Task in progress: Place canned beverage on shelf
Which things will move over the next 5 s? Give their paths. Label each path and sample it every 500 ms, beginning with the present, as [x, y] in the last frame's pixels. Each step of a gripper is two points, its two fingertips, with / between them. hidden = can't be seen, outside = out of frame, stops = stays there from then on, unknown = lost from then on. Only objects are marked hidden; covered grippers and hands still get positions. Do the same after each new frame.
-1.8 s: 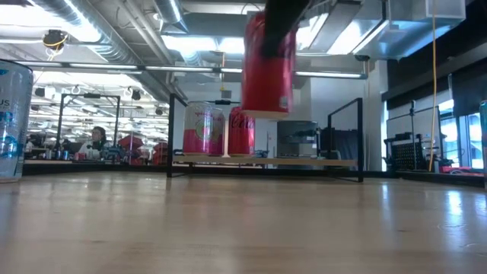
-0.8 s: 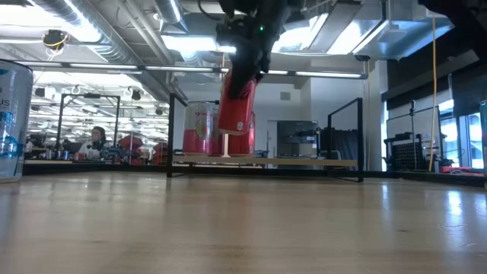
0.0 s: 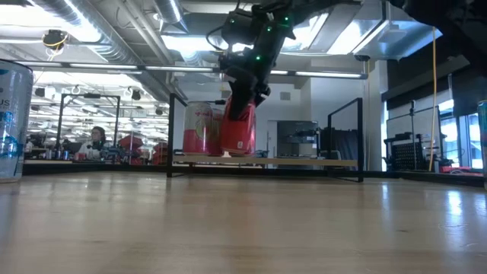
blue and silver Red Bull can: [485, 145] [485, 145] [485, 145] [485, 145] [485, 145] [485, 145] [485, 145] [485, 145] [485, 145] [485, 145] [458, 128]
robot's right gripper: [233, 116]/[242, 117] [231, 116]/[242, 116] [231, 92]/[242, 95] [251, 52]/[258, 61] [297, 29]/[301, 40] [374, 35]/[378, 48] [455, 33]/[449, 54] outside outside outside outside

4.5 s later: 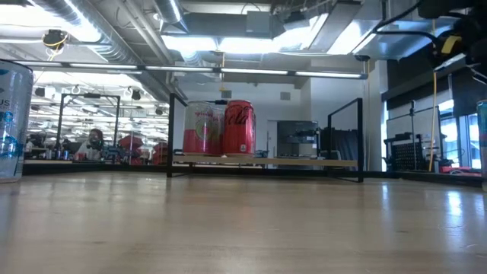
blue and silver Red Bull can: [485, 145] [458, 128] [411, 101] [345, 80] [309, 106] [289, 123] [284, 127] [284, 128] [275, 129] [269, 130] [269, 130]
robot's right gripper: outside outside [423, 64]/[420, 73] [354, 49]/[352, 55] [314, 84]/[315, 85] [290, 106]/[294, 107] [284, 106]/[288, 106] [279, 104]/[284, 105] [271, 104]/[275, 104] [267, 105]/[272, 105] [272, 92]/[279, 93]

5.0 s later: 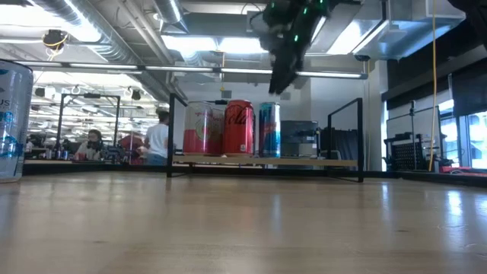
blue and silver Red Bull can: hidden hidden hidden hidden hidden hidden hidden hidden hidden [271, 125] [284, 134]
robot's left gripper: outside outside outside outside outside outside outside [193, 4]/outside [259, 70]/[265, 56] [266, 103]/[269, 92] [270, 103]/[274, 87]
robot's right gripper: [272, 92]/[279, 93] outside outside outside/[319, 26] outside/[317, 27] outside/[319, 28] outside/[358, 1] [423, 31]/[397, 55] [421, 101]/[402, 105] [405, 114]/[389, 121] [395, 108]/[381, 117]

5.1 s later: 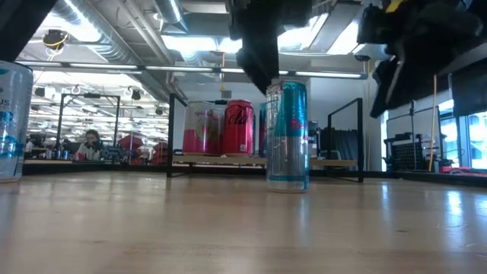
blue and silver Red Bull can: [287, 136] [287, 136] [287, 136] [285, 137] [278, 105] [275, 108] [274, 118] [274, 121] [275, 124] stops
robot's left gripper: [267, 97]/[272, 80] [222, 39]/[220, 10] [187, 11]/outside [178, 12]/outside outside outside outside outside outside outside [72, 16]/outside
robot's right gripper: [388, 103]/[374, 113] [330, 79]/[321, 99] [292, 117]/[287, 122] [277, 112]/[274, 122] [271, 93]/[273, 99] [268, 81]/[277, 85] [266, 107]/[276, 111] [265, 113]/[277, 116] [265, 101]/[281, 106] [309, 48]/[315, 62] [329, 58]/[333, 72]

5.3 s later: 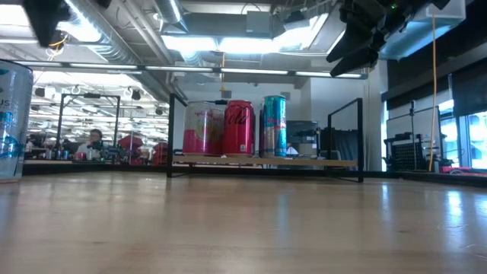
white Celsius can: [11, 121] [11, 121] [11, 121] [11, 121] [11, 121] [66, 118] [157, 114] [247, 110] [247, 114] [246, 119] [246, 124]
robot's left gripper: [46, 46]/[50, 29] [19, 57]/[25, 43] [29, 63]/[40, 49] outside outside [48, 68]/[53, 54] [206, 37]/[214, 14] [225, 84]/[234, 72] [229, 92]/[244, 76] [236, 90]/[253, 71] [222, 22]/outside
robot's right gripper: [328, 58]/[332, 72] [327, 58]/[331, 71] [324, 55]/[329, 69] [324, 55]/[329, 69] [324, 55]/[330, 69] [344, 43]/[340, 65] [360, 35]/[350, 58] [374, 47]/[364, 65] [376, 48]/[366, 66] [375, 47]/[366, 65] [358, 24]/[351, 49]

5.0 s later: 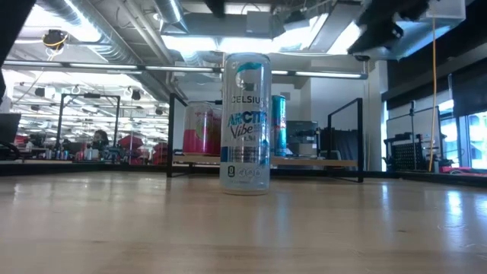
white Celsius can: [246, 124] [246, 124] [246, 124] [247, 119] [273, 92] [310, 90] [306, 117] [302, 127] [305, 126] stops
robot's left gripper: [222, 22]/outside outside outside outside outside outside [143, 11]/outside [143, 11]/outside [140, 11]/outside [140, 11]/outside [137, 7]/outside
robot's right gripper: [358, 24]/[351, 49] [284, 2]/[281, 36] [237, 42]/[245, 68] [220, 68]/[232, 89] [254, 30]/[262, 48] [298, 57]/[307, 65] [290, 96]/[300, 100] [286, 104]/[294, 108] [284, 102]/[296, 109] [305, 56]/[314, 69] outside/[389, 20]

